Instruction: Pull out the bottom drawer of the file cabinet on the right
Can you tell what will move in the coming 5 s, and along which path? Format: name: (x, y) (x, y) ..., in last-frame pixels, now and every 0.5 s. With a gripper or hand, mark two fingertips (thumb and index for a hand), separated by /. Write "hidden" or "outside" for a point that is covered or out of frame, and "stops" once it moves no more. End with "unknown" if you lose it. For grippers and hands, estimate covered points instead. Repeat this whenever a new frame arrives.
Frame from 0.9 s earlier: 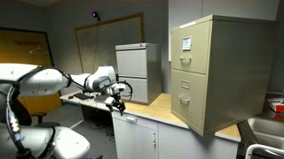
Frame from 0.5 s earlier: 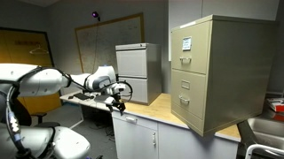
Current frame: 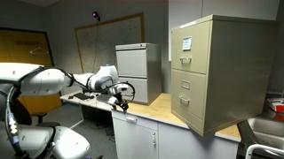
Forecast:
human hand: outside outside (19, 127)/(16, 131) (21, 126)/(18, 131) (21, 126)/(18, 131) (21, 127)/(18, 131) (20, 128)/(17, 133) (17, 130)/(13, 134) (13, 132)/(9, 136) (11, 132)/(7, 136) (8, 131)/(4, 136)
gripper: (126, 113)/(116, 110) (145, 105)/(137, 98) (162, 96)/(156, 86) (176, 98)/(174, 88) (186, 105)/(187, 94) (184, 108)/(184, 98) (185, 109)/(184, 101) (185, 104)/(184, 101) (186, 105)/(184, 102) (185, 105)/(183, 101) (179, 106)/(178, 102)

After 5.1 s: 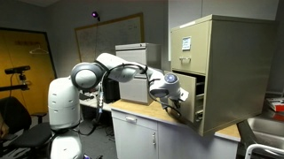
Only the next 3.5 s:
beige file cabinet drawer: (184, 95) (179, 98) (173, 101) (170, 102) stops
gripper: (177, 107)/(175, 103) (166, 110)/(165, 106) (153, 114)/(152, 110) (143, 117)/(142, 112) (147, 120)/(146, 110) (150, 121)/(147, 109) (149, 117)/(147, 105) (141, 108)/(139, 97)

